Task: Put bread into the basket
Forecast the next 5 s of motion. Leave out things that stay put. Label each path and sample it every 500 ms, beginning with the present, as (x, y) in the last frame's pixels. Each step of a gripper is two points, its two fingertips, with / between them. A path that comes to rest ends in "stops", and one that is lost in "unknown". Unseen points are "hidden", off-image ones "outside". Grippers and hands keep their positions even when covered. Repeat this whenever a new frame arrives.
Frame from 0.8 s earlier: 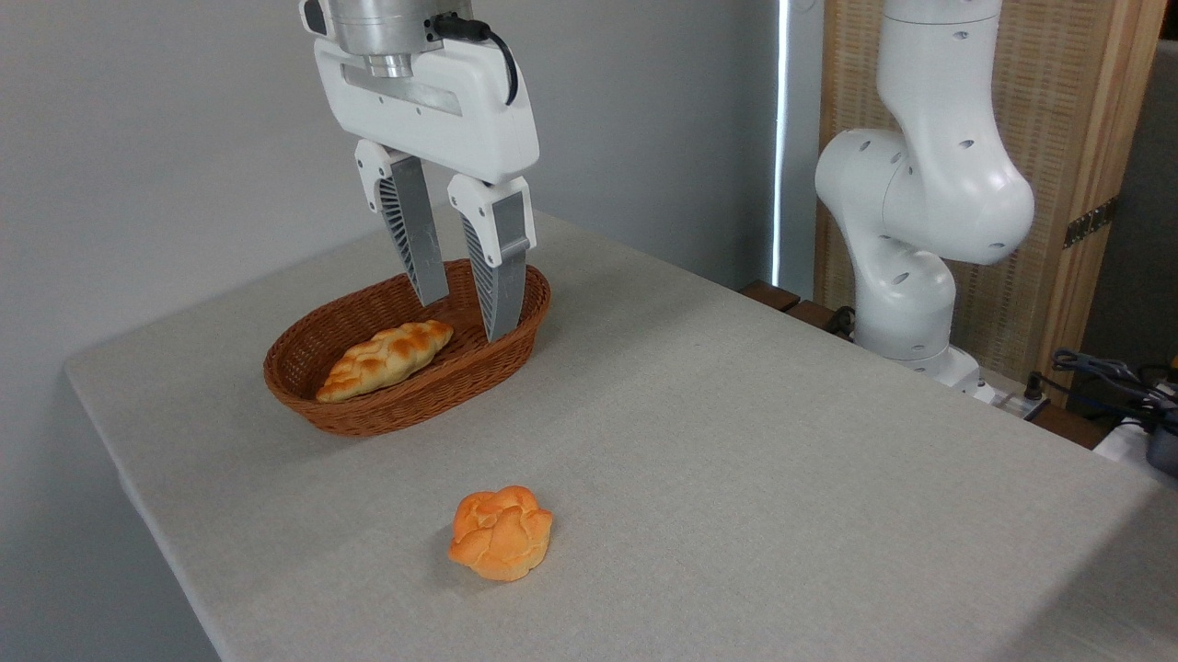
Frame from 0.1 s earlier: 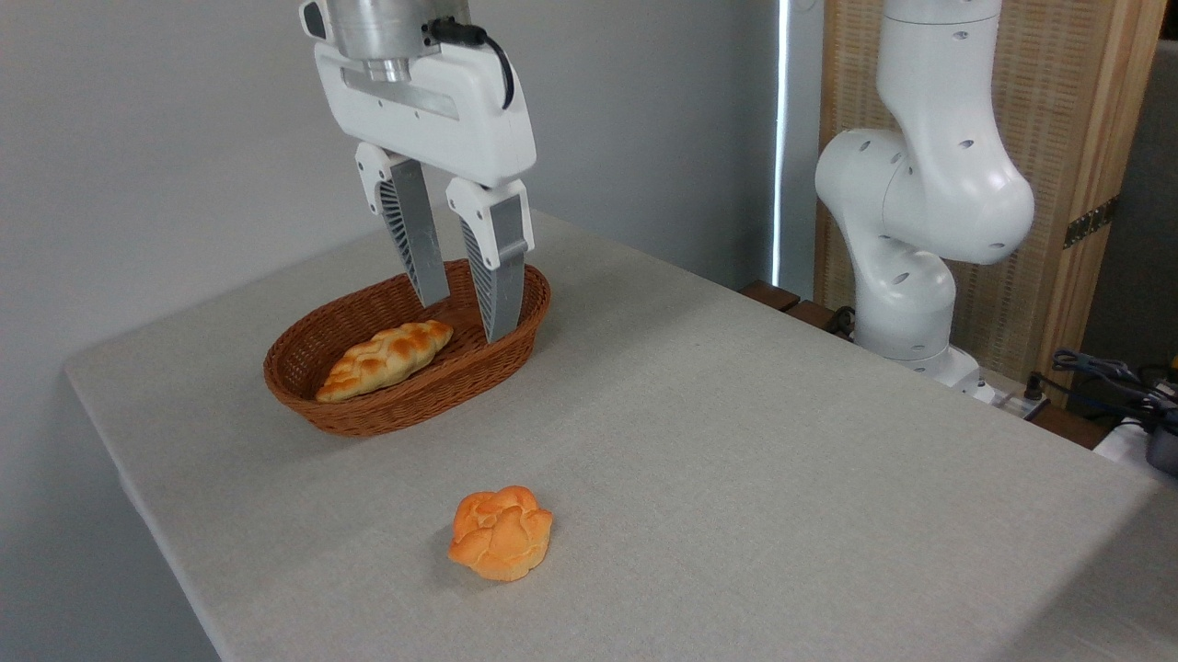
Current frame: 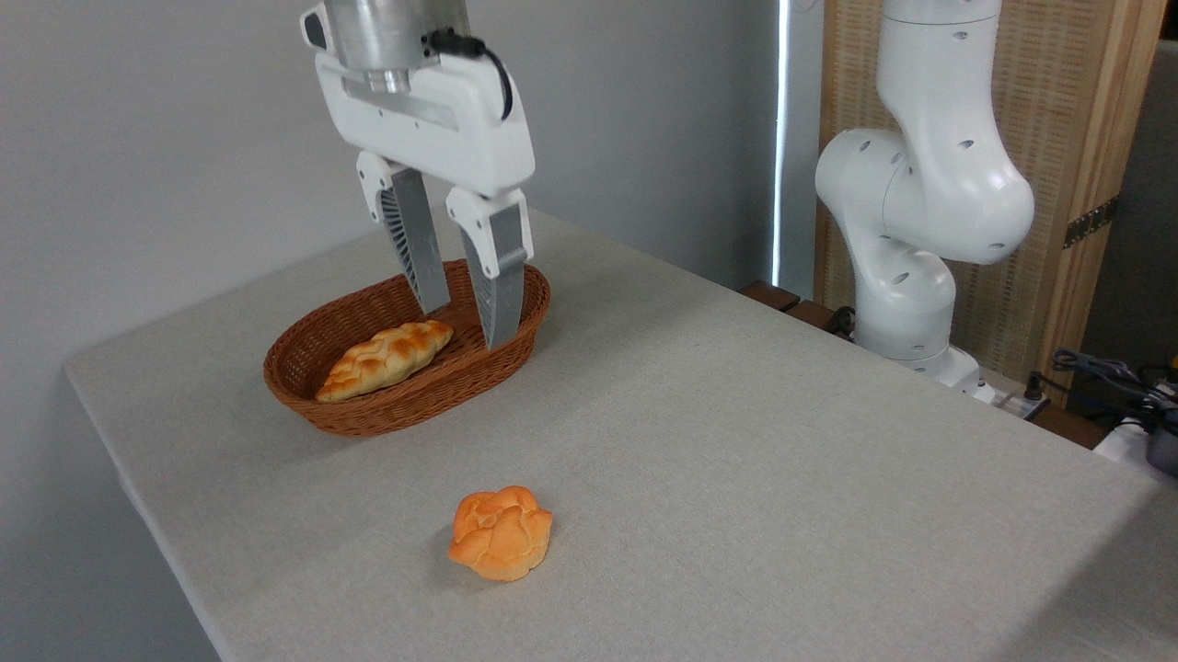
round orange bread roll: (501, 533) (501, 533) (502, 534) (504, 535) (503, 535) (462, 449) (420, 313) (448, 324) (466, 330) stops
robot gripper: (434, 311)/(497, 349) (429, 447)/(484, 493) (460, 481)/(506, 521) (491, 515)/(528, 550) (501, 519)/(521, 539) (460, 430)/(480, 447) (416, 291)/(436, 305) (444, 301)/(466, 316) (440, 293)/(473, 313) (400, 283)/(449, 314) (396, 297)/(451, 335)

